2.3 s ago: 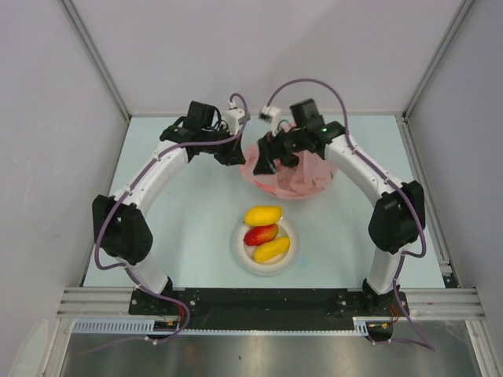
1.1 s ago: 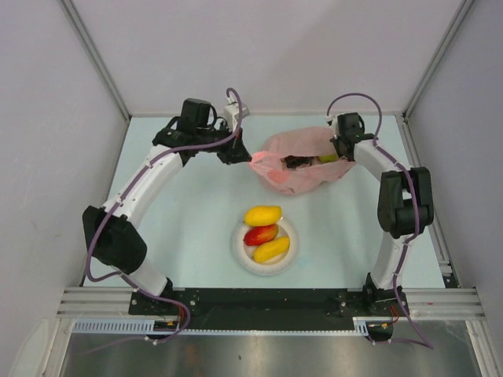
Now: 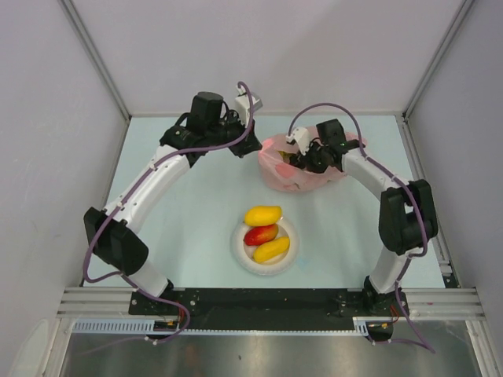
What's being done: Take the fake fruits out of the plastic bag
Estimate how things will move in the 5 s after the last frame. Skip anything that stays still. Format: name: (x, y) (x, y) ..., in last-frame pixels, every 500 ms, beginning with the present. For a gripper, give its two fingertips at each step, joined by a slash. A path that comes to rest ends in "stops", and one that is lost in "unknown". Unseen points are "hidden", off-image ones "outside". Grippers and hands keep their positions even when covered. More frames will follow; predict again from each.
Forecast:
pink plastic bag: (307, 160) (301, 159) (299, 156) stops
green pear: (288, 158) (283, 152) (284, 148) (285, 144) (288, 137) (293, 148) (288, 211) (287, 224) (286, 223) (283, 226) (282, 226)
robot's left gripper: (262, 147)/(262, 147) (247, 164)/(247, 164) (252, 169)/(252, 169) (254, 172)/(254, 172) (254, 170)/(254, 170) (251, 162)/(251, 162) (251, 161)/(251, 161) (249, 166)/(249, 166) stops
robot's right gripper: (308, 169)/(308, 169) (290, 151)/(306, 138) (278, 145)/(300, 138) (280, 149)/(297, 148) (282, 140)/(298, 137) (293, 160)/(306, 149) (296, 219)/(294, 201) (295, 230)/(293, 214) (291, 233)/(296, 223) (289, 236)/(295, 225) (293, 232)/(299, 217)

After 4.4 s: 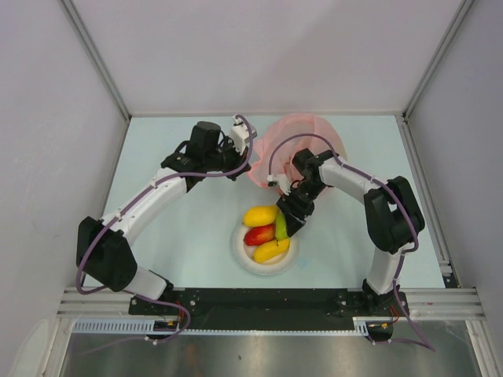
pink plastic bag: (299, 154) (297, 154) (297, 157) (299, 161) (297, 162) (308, 159) (307, 160) (303, 162) stops
robot's left gripper: (250, 168)/(250, 168) (251, 168)/(251, 168) (252, 169)/(252, 169) (253, 170)/(253, 170) (255, 169)/(255, 169) (270, 164)/(270, 164) stops
robot's right gripper: (289, 235)/(295, 225) (289, 237)/(296, 223) (302, 214)/(307, 199) (289, 175)/(289, 175) (316, 168)/(316, 168) (347, 171)/(349, 170) (312, 157)/(318, 152) (301, 149)/(312, 145) (302, 152)/(313, 148) (310, 146)/(310, 146) (299, 151)/(309, 146)

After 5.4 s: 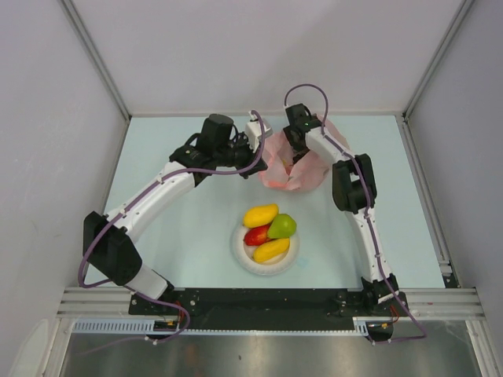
pink plastic bag: (301, 156) (303, 151) (302, 151) (303, 149) (303, 147) stops
watermelon slice: hidden hidden hidden (305, 152) (304, 144) (290, 145) (254, 187) (248, 222) (245, 253) stops
robot's left gripper: (267, 167)/(267, 167) (268, 165)/(268, 165) (269, 164)/(269, 164) (274, 162)/(274, 162) (274, 164)/(274, 164) (260, 151)/(260, 151) (255, 157)/(255, 157) (252, 163)/(252, 163) (251, 165)/(251, 165) (249, 173)/(249, 173) (250, 172)/(250, 172)
robot's right gripper: (304, 148)/(322, 140) (306, 142)/(312, 138) (301, 138)/(304, 135) (304, 154)/(307, 152) (306, 149)/(309, 146) (303, 155)/(306, 152) (268, 206)/(268, 201) (266, 242)/(264, 238) (262, 267)/(260, 263) stops

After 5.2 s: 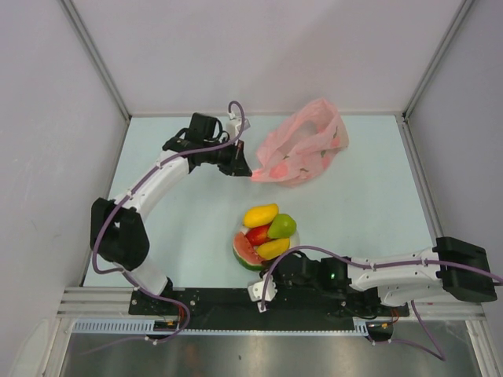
pink plastic bag: (303, 145) (303, 145) (303, 144) (302, 147) (294, 150) (286, 107) (289, 155) (298, 155) (302, 147) (300, 141) (303, 149)
small yellow fruit: hidden hidden hidden (283, 163) hidden hidden hidden (264, 153) (267, 152) hidden hidden
robot's left gripper: (252, 174)/(252, 174) (253, 177)/(253, 177) (253, 177)/(253, 177) (254, 173)/(254, 173) (254, 153)/(254, 153) (245, 54)/(245, 54) (248, 174)/(248, 174) (257, 165)/(257, 165) (258, 159)/(258, 159) (253, 145)/(260, 157) (257, 141)/(265, 153)
robot's right gripper: (263, 269)/(262, 264) (266, 275)/(260, 251) (257, 255)/(255, 225) (285, 134)/(292, 127) (318, 150)/(328, 146) (335, 98)/(344, 95) (328, 164)/(338, 160) (317, 164)/(326, 159) (302, 149)/(309, 146) (302, 147)/(307, 144) (292, 151)/(299, 148)

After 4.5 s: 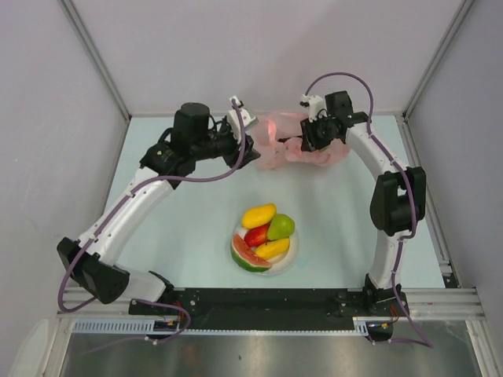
pink plastic bag: (300, 141) (303, 149) (303, 152) (300, 149) (303, 145) (299, 146) (298, 145) (299, 146) (305, 147) (310, 144) (310, 147)
green apple: hidden (321, 145) (320, 145) (319, 145) (317, 143) (313, 139) (315, 135) (313, 128) (301, 150) (286, 213) (286, 252)
robot's left gripper: (252, 141)/(260, 155) (255, 143)/(263, 155) (264, 158)/(272, 172) (275, 139)/(287, 149) (282, 158)/(282, 158) (283, 171)/(283, 171) (282, 173)/(282, 173) (282, 174)/(282, 174) (284, 170)/(284, 170) (281, 169)/(281, 169) (272, 179)/(272, 179)
robot's right gripper: (302, 149)/(308, 146) (292, 151)/(299, 148) (288, 145)/(296, 142) (288, 152)/(294, 149) (305, 147)/(312, 143) (315, 143)/(336, 133) (311, 140)/(329, 131) (309, 139)/(323, 132) (308, 146)/(322, 136) (293, 218)/(298, 197) (294, 260)/(288, 238)

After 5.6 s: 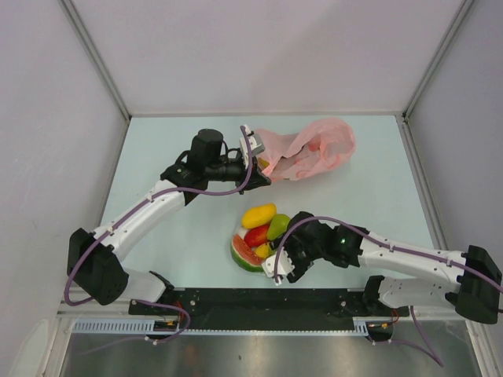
pink plastic bag: (309, 150) (309, 150) (309, 150) (304, 151) (294, 152) (290, 149) (303, 142) (317, 140) (316, 147) (313, 148) (321, 150)
dark grape bunch: hidden hidden hidden hidden (292, 148) (292, 146) (296, 143) (305, 140) hidden (300, 152) hidden
small yellow fruit: (263, 163) (263, 163) (263, 163) (264, 162) (266, 158) (266, 152) (267, 147) hidden hidden hidden hidden
robot's left gripper: (271, 182)/(271, 182) (271, 181)/(271, 181) (271, 181)/(271, 181) (271, 180)/(271, 180) (257, 177)/(257, 177) (249, 174)/(249, 174) (279, 130)/(279, 130) (311, 145)/(311, 145) (300, 165)/(300, 165) (288, 172)/(288, 172) (289, 167)/(289, 167)
robot's right gripper: (288, 262)/(278, 243) (289, 262)/(278, 244) (293, 263)/(277, 238) (302, 243)/(294, 216) (319, 145)/(332, 132) (307, 155)/(310, 153) (352, 113)/(352, 113) (429, 138)/(430, 139) (344, 141)/(347, 140) (325, 141)/(329, 141) (387, 136)/(387, 136)

